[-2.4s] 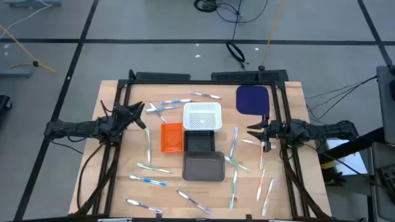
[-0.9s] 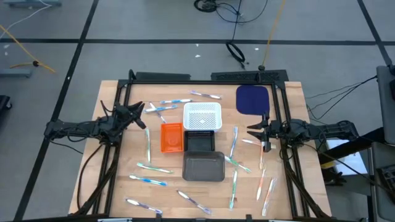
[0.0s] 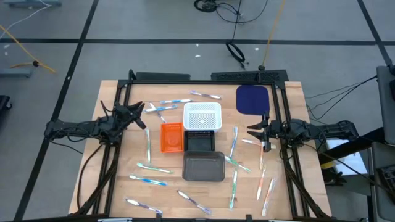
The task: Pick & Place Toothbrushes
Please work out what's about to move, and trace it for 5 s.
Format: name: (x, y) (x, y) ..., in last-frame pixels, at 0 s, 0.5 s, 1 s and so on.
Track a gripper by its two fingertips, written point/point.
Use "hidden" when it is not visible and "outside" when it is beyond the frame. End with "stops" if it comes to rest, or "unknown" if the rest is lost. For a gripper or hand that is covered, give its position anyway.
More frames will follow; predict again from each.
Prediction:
orange and white toothbrush: (259, 144) (259, 144) (259, 144) (259, 144) (259, 144) (259, 144) (259, 144) (259, 144) (259, 144) (256, 138) (252, 128)
robot's right gripper: (245, 134)/(245, 131) (245, 134)/(245, 131) (246, 134)/(246, 130) (247, 138)/(248, 134) (246, 141)/(247, 137) (247, 145)/(248, 139) (248, 145)/(249, 138) (248, 145)/(249, 139) (248, 143)/(248, 141) (247, 137)/(247, 136) (242, 122)/(242, 121)

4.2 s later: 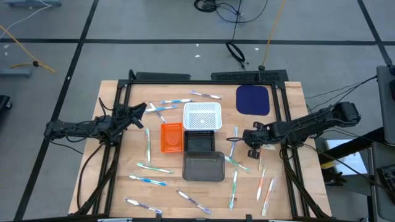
orange and white toothbrush: (259, 144) (254, 134) (250, 124) (242, 119) (231, 115) (217, 115) (203, 117) (196, 122) (195, 125) (194, 128) (194, 128)
robot's left gripper: (146, 104)/(147, 105) (146, 104)/(147, 105) (146, 104)/(147, 105) (146, 104)/(147, 105) (146, 104)/(147, 105) (145, 103)/(147, 104) (151, 110)/(152, 112) (162, 119)/(162, 122) (185, 127)/(186, 130) (192, 129)/(193, 133) (191, 124)/(193, 134)
robot's right gripper: (248, 141)/(248, 140) (244, 132)/(244, 132) (239, 117)/(239, 116) (228, 112)/(228, 111) (218, 109)/(218, 108) (207, 102)/(207, 102) (192, 107)/(193, 107) (188, 117)/(188, 116) (188, 124)/(188, 124) stops

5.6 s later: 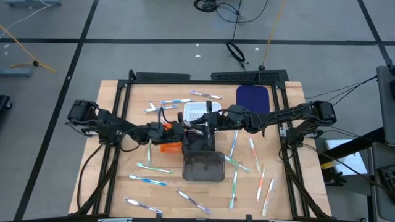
orange and white toothbrush: (194, 128) (192, 130) (184, 131) (173, 132) stops
robot's left gripper: (203, 127)/(204, 136) (203, 131)/(203, 131) (193, 131)/(193, 131) (181, 130)/(181, 130) (175, 129)/(175, 129) (176, 131)/(176, 132) (176, 131)/(178, 132) (175, 126)/(180, 129) (162, 110)/(167, 114) (157, 102)/(161, 107) (159, 107)/(163, 111)
robot's right gripper: (188, 125)/(188, 124) (188, 126)/(188, 124) (189, 128)/(189, 122) (193, 135)/(193, 129) (198, 144)/(197, 138) (200, 145)/(199, 139) stops

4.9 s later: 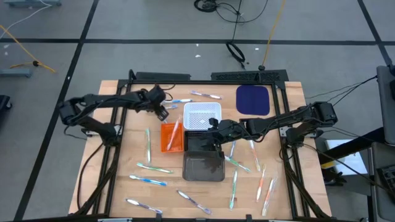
blue and white toothbrush: (161, 109) (162, 109) (166, 108) (173, 107) (179, 114) (183, 125) (189, 128) (189, 129) (190, 131) (193, 131) (198, 132)
blue and white toothbrush: (176, 101) (174, 97) (172, 89) stops
robot's left gripper: (159, 104)/(163, 109) (161, 110)/(163, 113) (162, 109)/(163, 109) (171, 109)/(171, 109) (181, 119)/(181, 119) (183, 128)/(183, 128) (191, 131)/(191, 132) (191, 129)/(191, 131) (187, 129)/(188, 131) (181, 133)/(181, 134) (181, 133)/(181, 135)
robot's right gripper: (201, 146)/(200, 140) (201, 146)/(200, 140) (201, 146)/(200, 140) (200, 145)/(199, 139) (194, 134)/(194, 128) (190, 128)/(190, 122) (190, 129)/(190, 124) (190, 129)/(190, 128) (191, 130)/(191, 130) (193, 135)/(193, 135) (197, 134)/(197, 133)

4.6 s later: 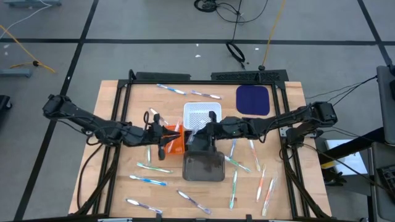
blue and white toothbrush: (194, 131) (199, 132) (202, 133) (205, 134) (208, 135) stops
robot's right gripper: (194, 135)/(194, 134) (199, 134)/(199, 134) (201, 134)/(201, 134) (198, 137)/(199, 134) (198, 137)/(200, 129) (204, 131)/(207, 123) (217, 137)/(219, 128) (233, 143)/(237, 137) (235, 142)/(240, 138) (234, 139)/(239, 136) (234, 137)/(239, 134)

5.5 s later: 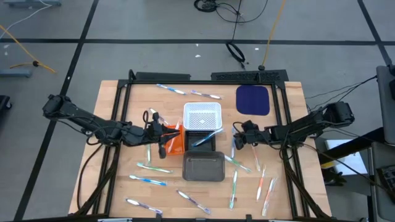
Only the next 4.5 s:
orange and white toothbrush: (175, 135) (175, 135) (175, 135) (175, 135) (175, 135) (175, 135) (175, 135) (175, 135) (170, 135) (162, 136)
purple and white toothbrush: (161, 118) (161, 118) (161, 118) (161, 118) (161, 118) (161, 118) (161, 118) (161, 118) (158, 117) (152, 115)
blue and white toothbrush: (233, 142) (234, 141) (233, 133) (231, 134) (231, 134) (231, 134) (231, 134) (230, 134) stops
orange plastic basket: (173, 140) (173, 140) (173, 140) (173, 140) (173, 140) (173, 140) (173, 140) (173, 140) (170, 140) (164, 141)
white perforated basket: (202, 117) (202, 117) (202, 117) (202, 117) (202, 117) (202, 117) (202, 117) (202, 117) (192, 116) (174, 115)
robot's left gripper: (180, 131)/(181, 133) (181, 131)/(181, 133) (182, 130)/(182, 132) (188, 128)/(189, 130) stops
robot's right gripper: (234, 136)/(235, 135) (233, 133)/(233, 133) (235, 127)/(235, 127) (236, 132)/(236, 132) (232, 141)/(234, 137) (231, 142)/(233, 138) (231, 142)/(234, 138) (230, 143)/(233, 139) (233, 141)/(233, 141) (234, 135)/(234, 135)

